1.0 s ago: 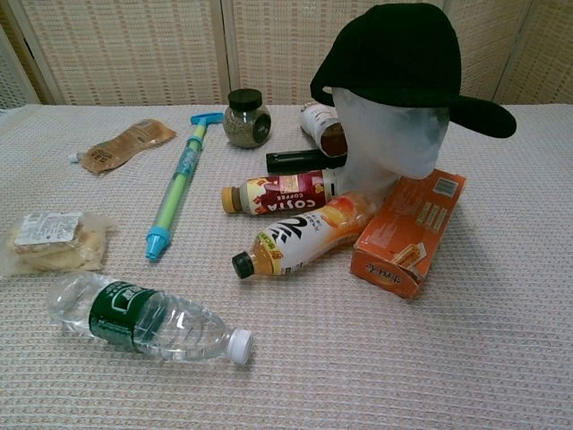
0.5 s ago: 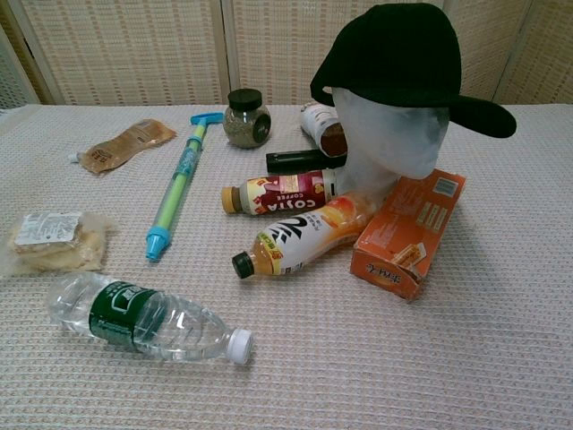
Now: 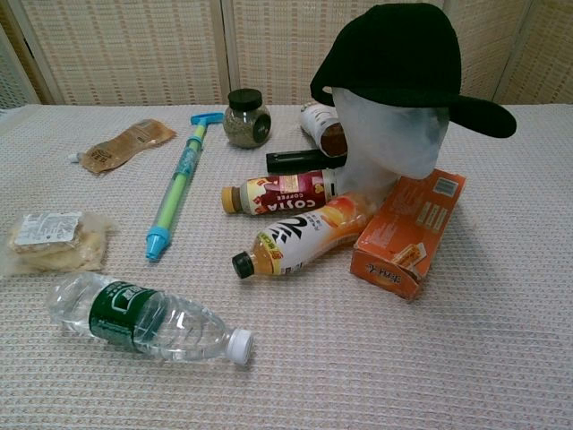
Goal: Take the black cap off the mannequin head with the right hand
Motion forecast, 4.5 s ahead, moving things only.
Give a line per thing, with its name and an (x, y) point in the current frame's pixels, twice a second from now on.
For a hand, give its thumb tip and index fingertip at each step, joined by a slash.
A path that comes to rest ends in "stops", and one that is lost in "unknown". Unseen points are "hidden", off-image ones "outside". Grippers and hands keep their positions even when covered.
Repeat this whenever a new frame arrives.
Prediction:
black baseball cap: (406, 64) (406, 64) (406, 64) (408, 63) (418, 54) (430, 37) (447, 33) (494, 57) (519, 111) (517, 145)
right black robot hand: outside (571, 150)/(554, 71) (496, 151)/(480, 76) (497, 135)/(477, 88) (510, 100)/(489, 58) (521, 48)/(503, 4) outside outside outside (557, 133)/(530, 104)

